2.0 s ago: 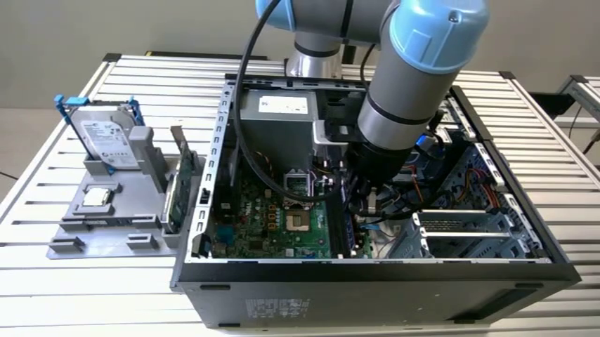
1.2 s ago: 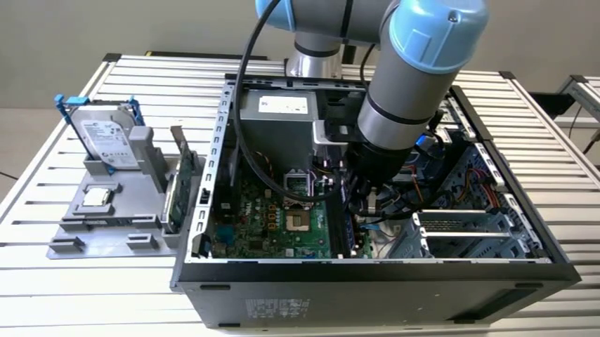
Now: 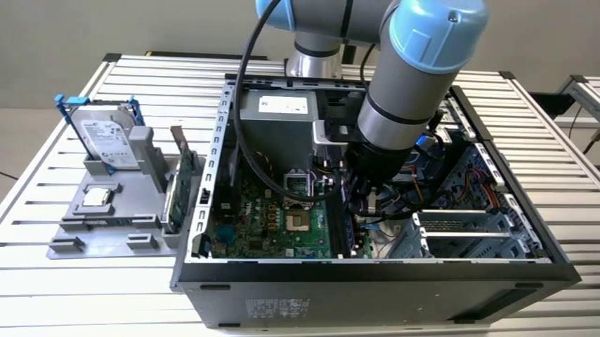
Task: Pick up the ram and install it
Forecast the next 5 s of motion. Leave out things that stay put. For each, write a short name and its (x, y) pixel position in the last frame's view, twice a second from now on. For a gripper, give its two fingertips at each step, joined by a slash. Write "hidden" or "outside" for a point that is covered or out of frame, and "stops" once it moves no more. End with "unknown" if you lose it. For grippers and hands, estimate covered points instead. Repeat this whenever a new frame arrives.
gripper: (349, 210)/(349, 210) (349, 210)/(349, 210) (350, 210)/(350, 210) (350, 208)/(350, 208) (352, 203)/(352, 203) (354, 197)/(354, 197) (356, 192)/(356, 192) (359, 186)/(359, 186) (361, 179)/(361, 179) (363, 173)/(363, 173) (365, 168)/(365, 168)

